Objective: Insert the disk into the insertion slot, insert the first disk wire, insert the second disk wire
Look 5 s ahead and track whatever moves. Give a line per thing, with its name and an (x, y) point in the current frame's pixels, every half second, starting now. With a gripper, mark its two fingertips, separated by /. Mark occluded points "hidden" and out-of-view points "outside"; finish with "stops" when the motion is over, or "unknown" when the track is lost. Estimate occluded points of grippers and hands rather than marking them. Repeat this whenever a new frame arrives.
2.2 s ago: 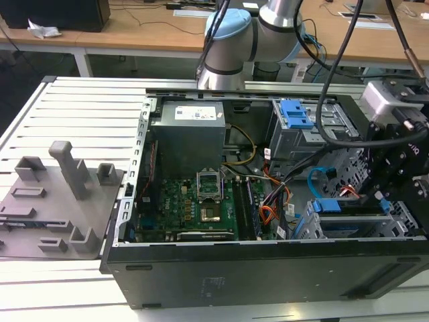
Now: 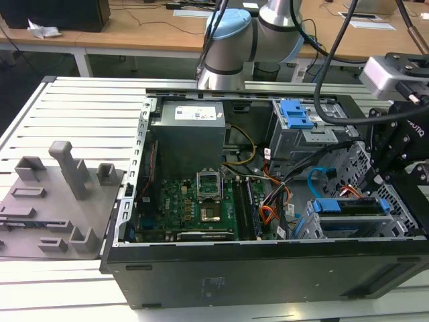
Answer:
gripper: (371, 183)/(371, 183) (364, 183)/(364, 183) (359, 183)/(359, 184) (358, 183)/(359, 183) (358, 183)/(358, 183) (357, 181)/(359, 185) (354, 176)/(362, 191) (354, 177)/(364, 191) (354, 176)/(365, 190) (354, 174)/(365, 188) (348, 163)/(358, 176)

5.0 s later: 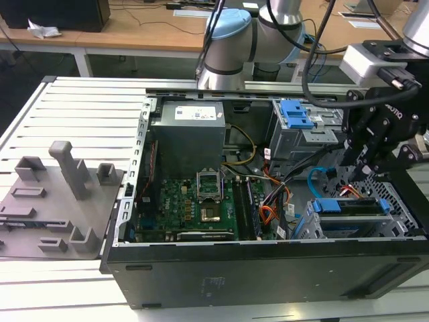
blue SATA cable: (318, 179) (318, 179) (318, 179) (318, 179) (318, 179) (318, 179) (317, 180) (318, 182) (319, 185) (321, 187) (323, 187)
gripper: (348, 163)/(358, 176) (339, 159)/(348, 171) (334, 161)/(343, 173) (329, 163)/(339, 175) (327, 166)/(337, 179) (327, 168)/(336, 179) (330, 172)/(333, 175) (331, 173)/(333, 176) (335, 182)/(338, 185) (339, 189)/(342, 193) (339, 190)/(342, 193)

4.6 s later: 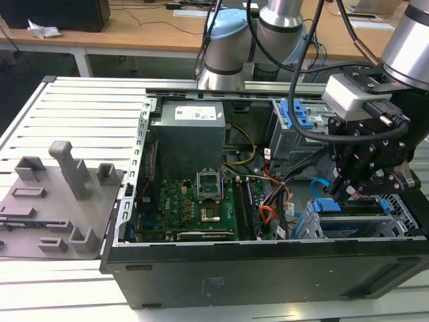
blue SATA cable: (321, 188) (324, 187) (327, 186) (330, 185) (333, 184) stops
gripper: (339, 190)/(342, 193) (339, 190)/(342, 193) (338, 190)/(341, 193) (338, 190)/(339, 193) (348, 188)/(350, 192) (353, 190)/(355, 193) (354, 192)/(356, 195) (355, 194)/(357, 197) (355, 195)/(356, 198) (353, 191)/(359, 202) (359, 183)/(365, 194)

